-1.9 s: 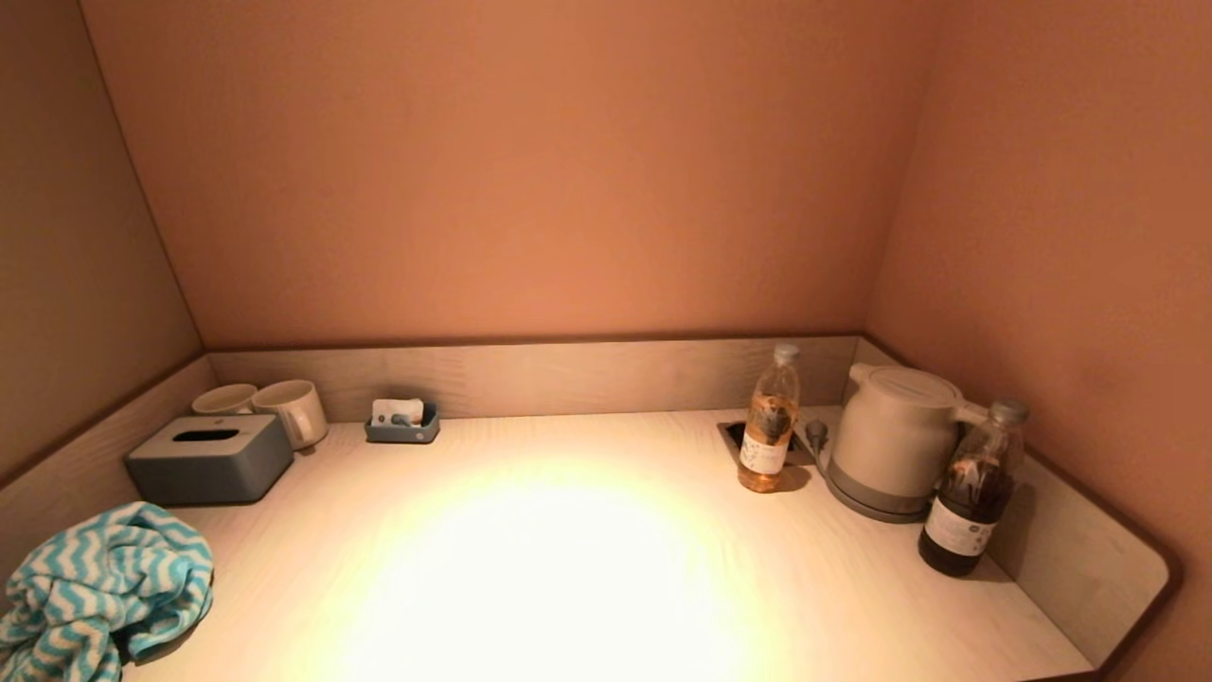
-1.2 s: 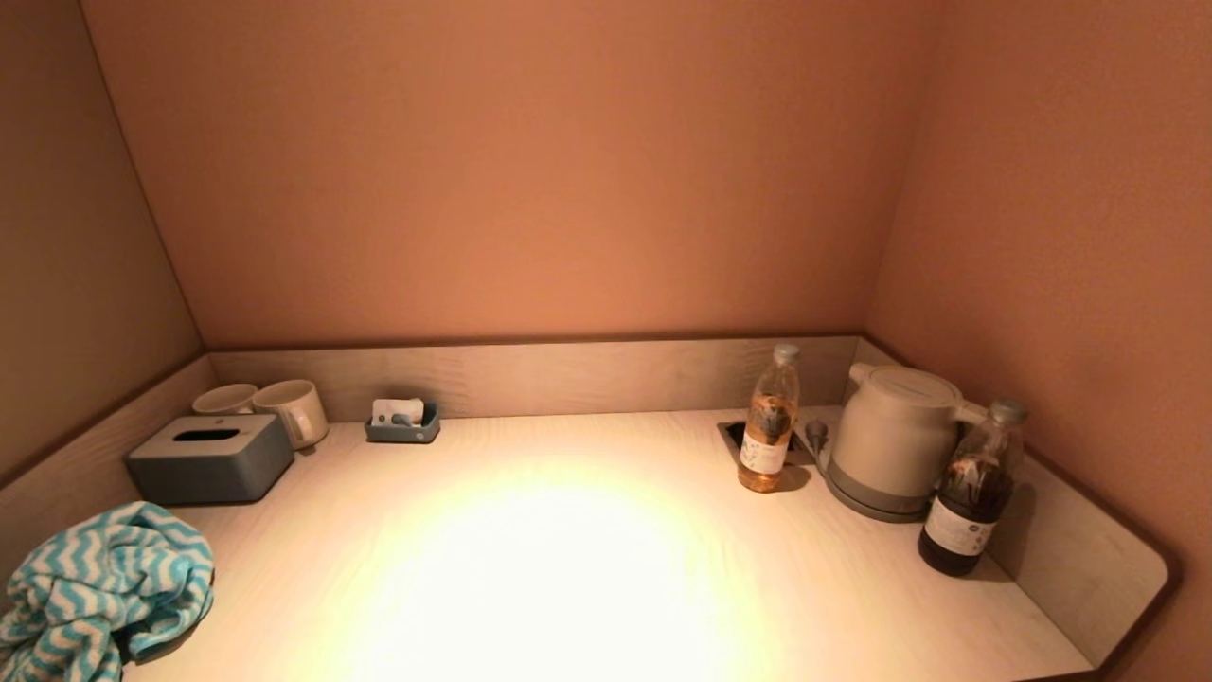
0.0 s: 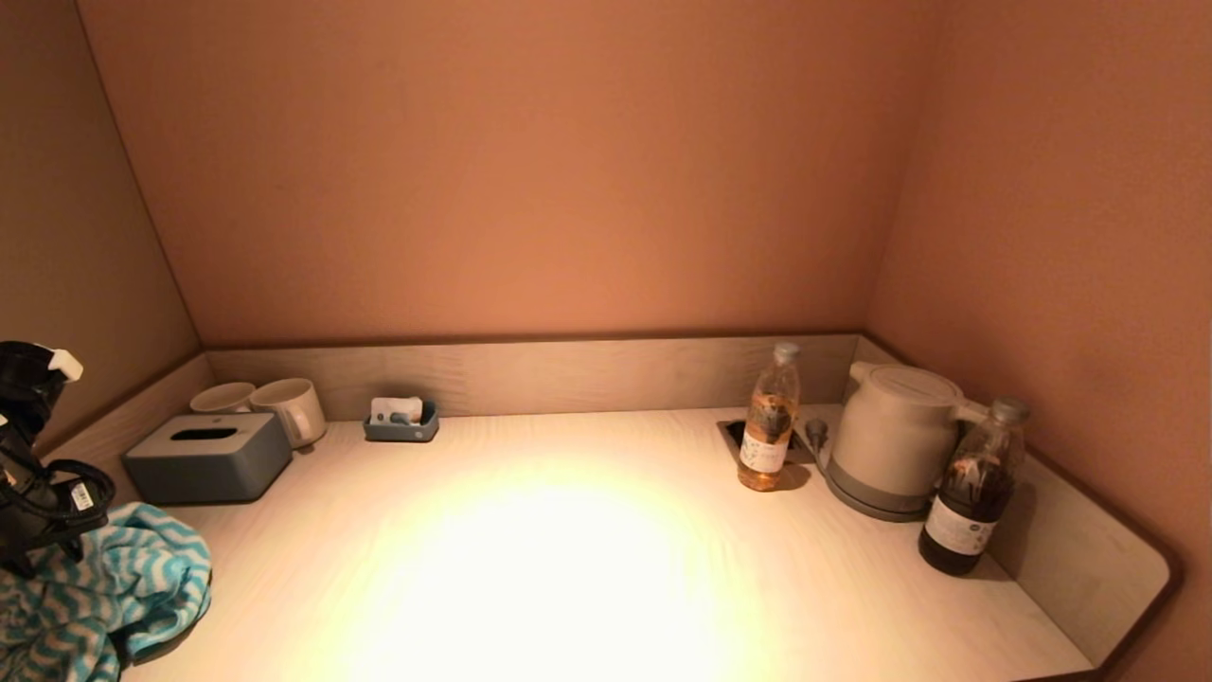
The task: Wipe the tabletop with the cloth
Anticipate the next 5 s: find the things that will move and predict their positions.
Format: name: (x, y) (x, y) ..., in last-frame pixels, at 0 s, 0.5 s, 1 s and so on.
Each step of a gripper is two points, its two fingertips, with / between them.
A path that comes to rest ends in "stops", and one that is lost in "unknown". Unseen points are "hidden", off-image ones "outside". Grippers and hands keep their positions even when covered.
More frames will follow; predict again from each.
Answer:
blue and white wavy-striped cloth: (100, 599) (100, 599) (100, 599) (100, 599) (100, 599) (103, 599) (108, 599) (111, 598) (113, 597) (118, 592) (127, 583)
robot's left gripper: (123, 567)/(161, 550) (76, 573)/(172, 529) (68, 566)/(183, 515) (81, 588)/(198, 534) (81, 611)/(199, 556) (112, 624)/(222, 568) (141, 609)/(242, 554) (150, 619)/(249, 565) (171, 614)/(240, 576) (196, 601)/(220, 588) (207, 565)/(229, 551)

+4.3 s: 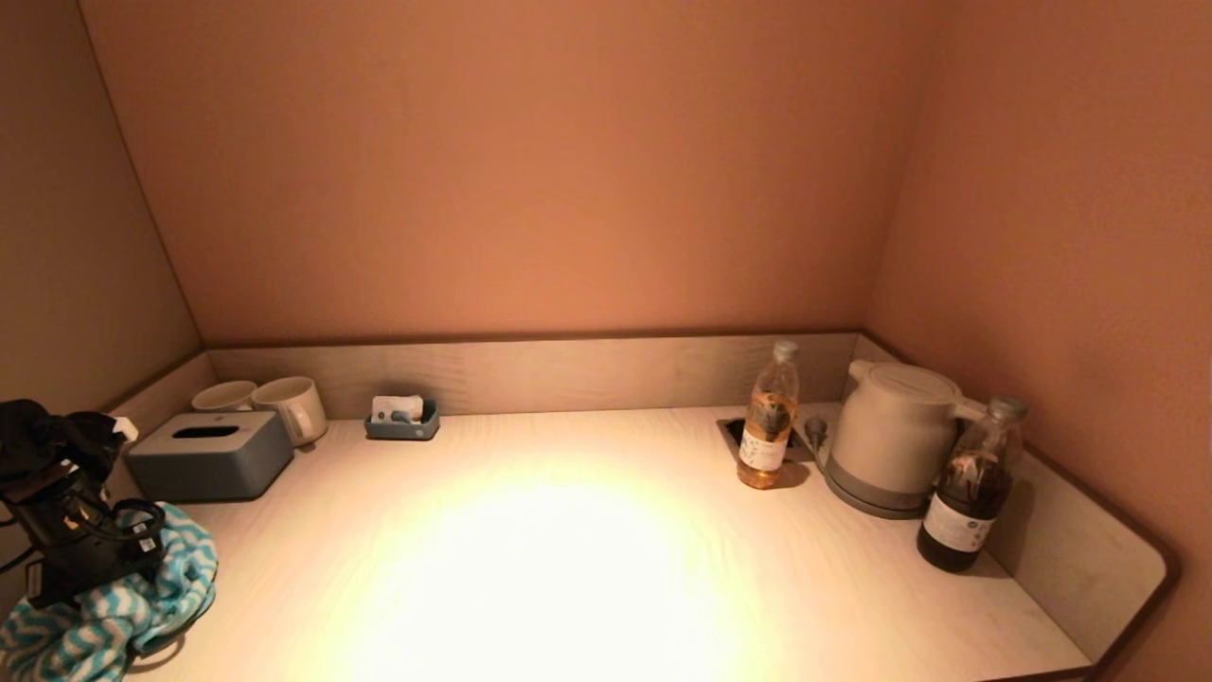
blue and white wavy-striped cloth: (114, 597) (123, 587) (172, 549) (279, 469) (386, 388) (429, 437) (435, 516) (423, 532) (417, 530) (415, 532) (447, 544)
robot's left gripper: (184, 606)/(228, 582) (202, 591)/(225, 578) (238, 504)/(259, 491) (377, 416)/(398, 408) (450, 289)/(469, 280) (496, 342)/(514, 336) (502, 455)/(521, 452) (473, 480)/(492, 478) (462, 475)/(479, 474) (462, 492)/(478, 492) (492, 510)/(508, 511)

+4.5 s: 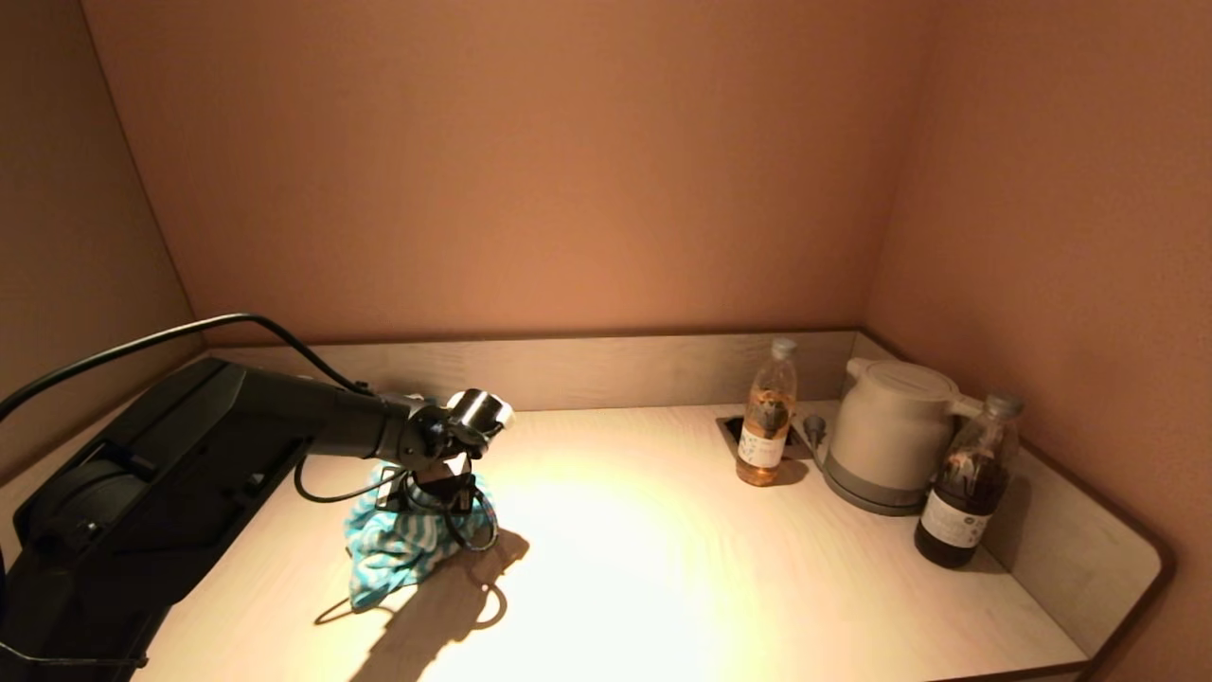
blue and white wavy-striped cloth: (415, 532) (449, 545) (483, 558) (515, 570) (521, 569) (526, 569) (513, 562) (431, 534) (405, 562) (489, 586) (527, 586)
robot's left gripper: (462, 493)/(478, 492) (498, 512)/(514, 514) (579, 534)/(597, 536) (624, 531)/(644, 533) (655, 527)/(675, 528) (656, 525)/(673, 530) (613, 521)/(628, 524) (529, 499)/(543, 500) (523, 570)/(539, 574) (611, 575)/(627, 581) (659, 529)/(674, 535)

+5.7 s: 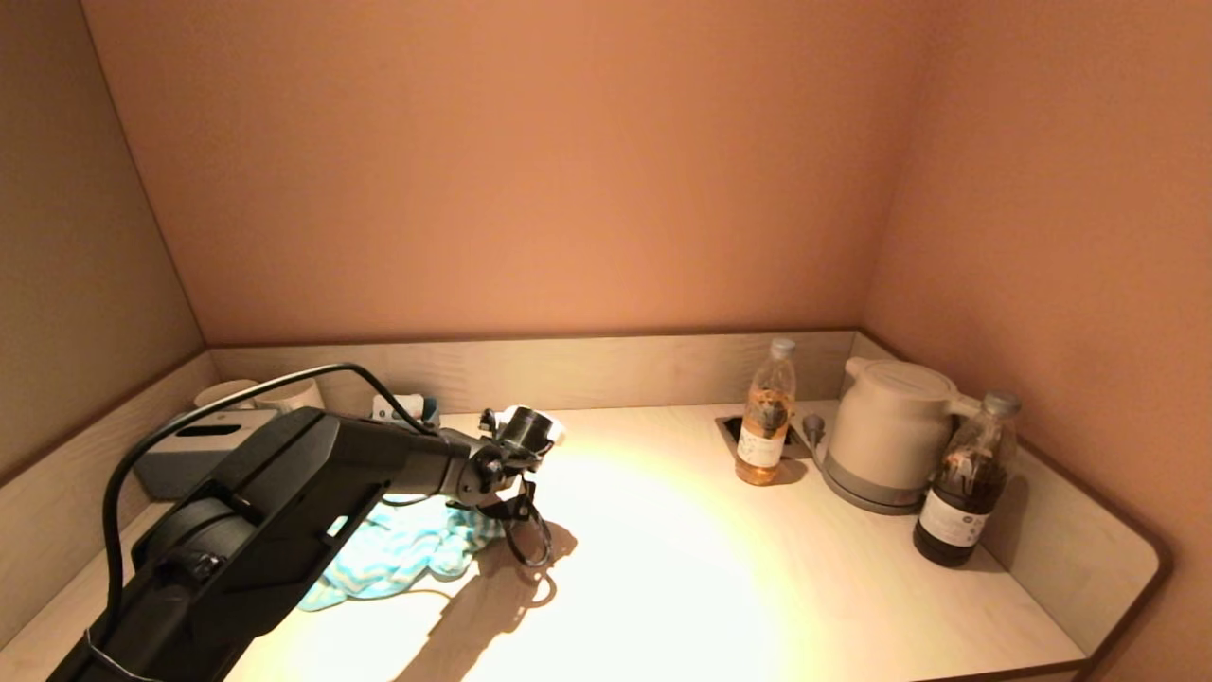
blue and white wavy-striped cloth: (401, 546) (384, 524) (345, 493) (266, 538) (269, 566) (359, 571) (455, 554) (510, 547) (550, 560) (548, 599) (463, 610)
robot's left gripper: (526, 483)/(539, 484) (509, 428)/(523, 428) (413, 411)/(430, 409) (307, 479)/(326, 477) (312, 545)/(331, 544) (425, 549)/(441, 549) (512, 503)/(527, 504) (579, 509)/(593, 513) (619, 532)/(633, 537) (627, 580)/(641, 587) (504, 593)/(519, 598)

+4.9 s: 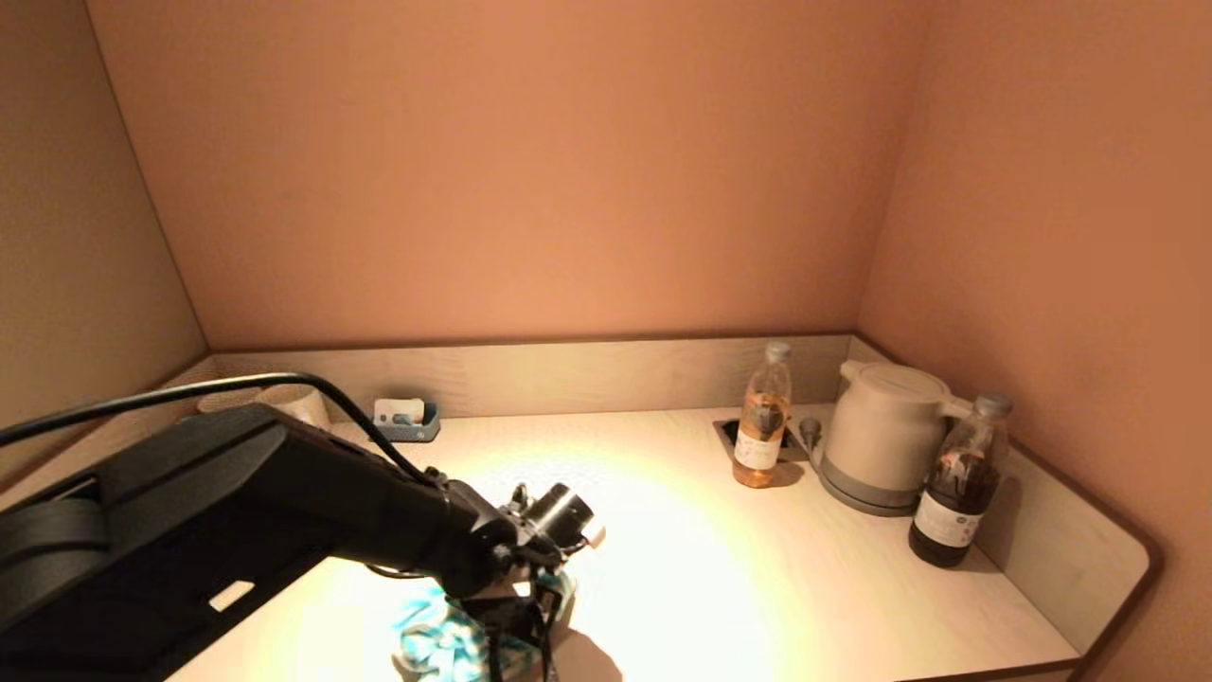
blue and white wavy-striped cloth: (479, 627) (421, 565) (483, 531) (561, 553) (585, 577) (491, 552) (364, 516) (224, 478) (99, 509) (34, 512) (87, 485)
robot's left gripper: (540, 603)/(555, 609) (484, 527)/(498, 530) (540, 482)/(553, 484) (650, 513)/(663, 519) (654, 520)/(668, 526) (520, 509)/(535, 512) (368, 458)/(386, 459) (253, 400)/(274, 398) (82, 387)/(110, 383) (54, 373)/(82, 368) (100, 374)/(123, 371)

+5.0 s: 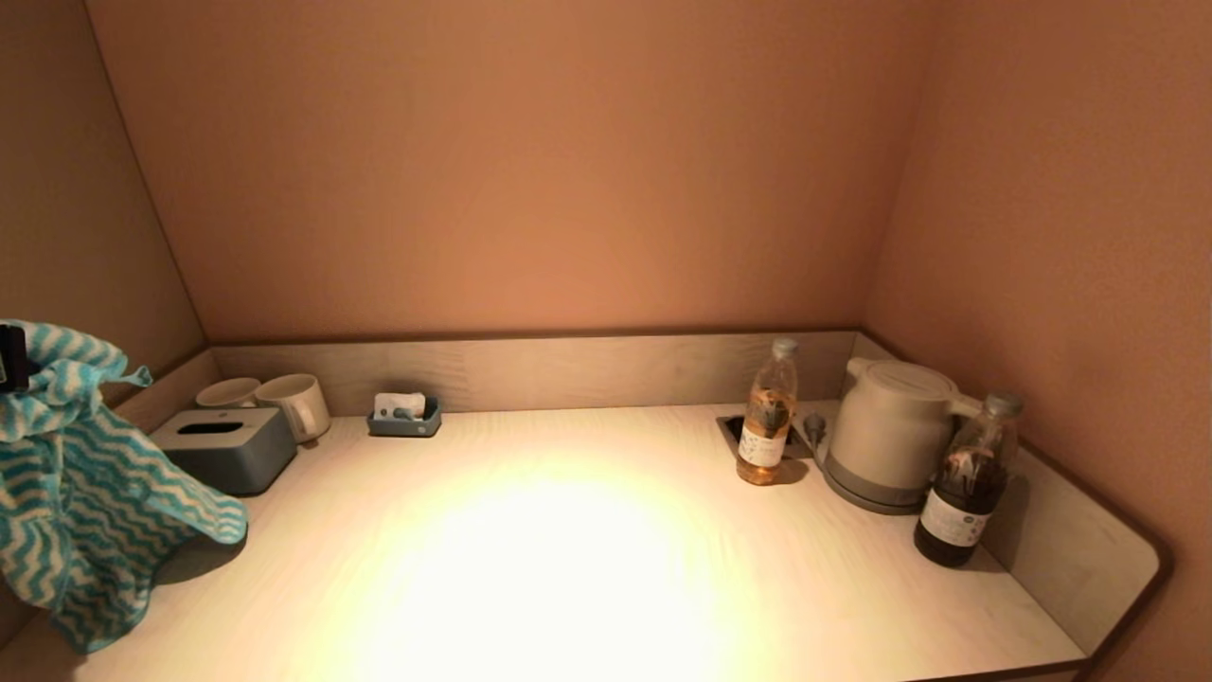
blue and white wavy-striped cloth: (87, 485) (68, 505) (63, 527) (67, 538) (70, 559) (80, 578) stops
robot's left gripper: (100, 374)/(123, 371) (72, 405)/(95, 401) (92, 437)/(113, 432) (93, 458)/(143, 448) (82, 473)/(167, 458) (80, 539)/(182, 519) (76, 565)/(183, 544) (56, 491)/(168, 470) (58, 452)/(137, 444) (85, 419)/(89, 418) (57, 404)/(61, 404)

